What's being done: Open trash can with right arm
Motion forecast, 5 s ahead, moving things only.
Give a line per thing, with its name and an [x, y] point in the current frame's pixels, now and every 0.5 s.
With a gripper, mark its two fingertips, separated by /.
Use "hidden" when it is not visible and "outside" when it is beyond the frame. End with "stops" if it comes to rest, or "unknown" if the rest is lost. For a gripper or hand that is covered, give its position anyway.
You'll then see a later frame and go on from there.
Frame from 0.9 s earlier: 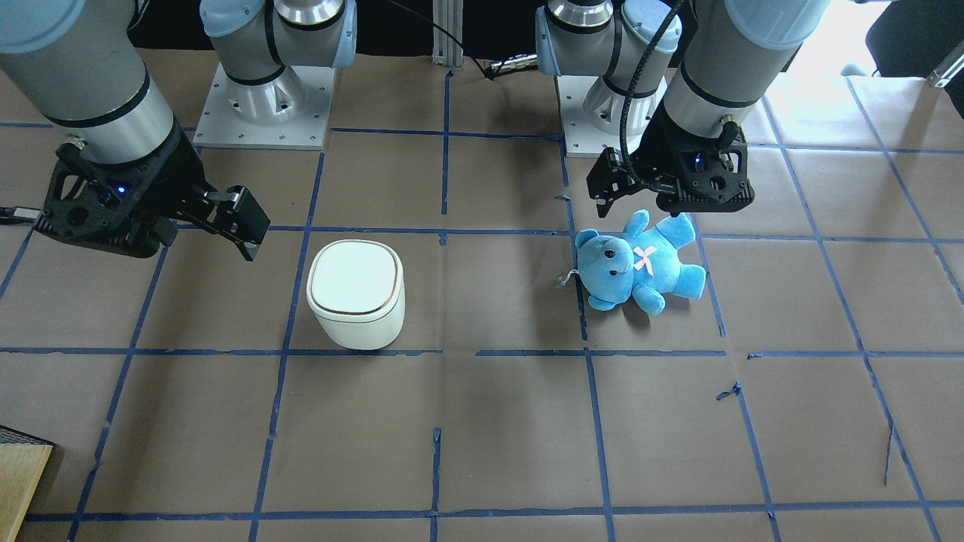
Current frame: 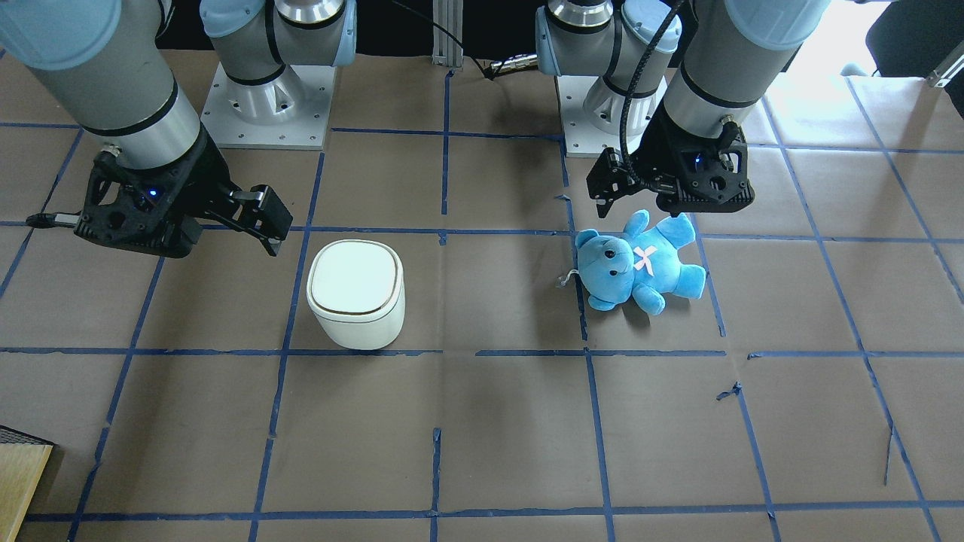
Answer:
robot's right gripper: [274, 249]/[202, 238] [330, 246]/[264, 238] [364, 249]/[338, 247] [367, 265]/[367, 265] [370, 276]/[370, 276] [375, 279]/[375, 279] [386, 278]/[386, 278] [385, 278]/[385, 278] [385, 279]/[385, 279] [377, 279]/[377, 279] [338, 261]/[321, 260]

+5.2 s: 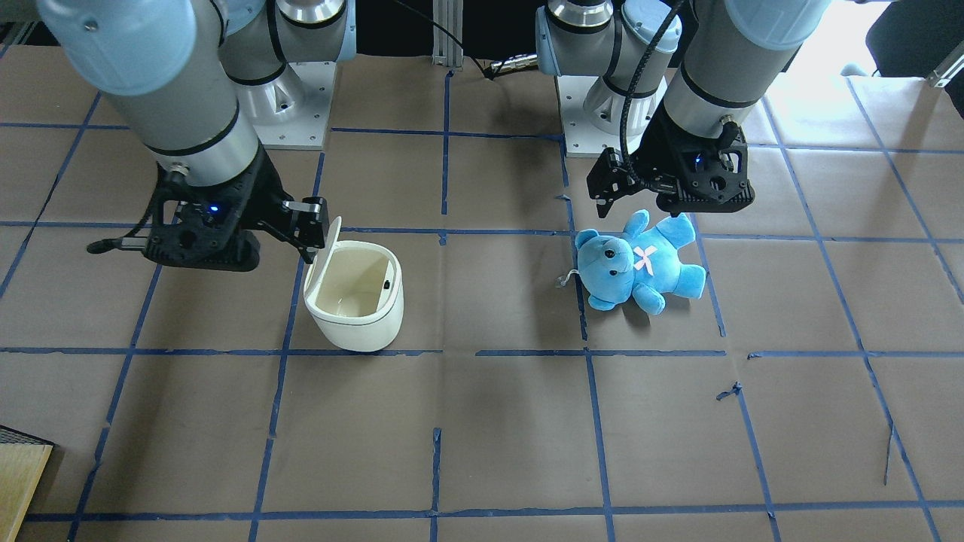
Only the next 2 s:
robot's right gripper: [309, 257]/[263, 254] [260, 249]/[183, 241] stops

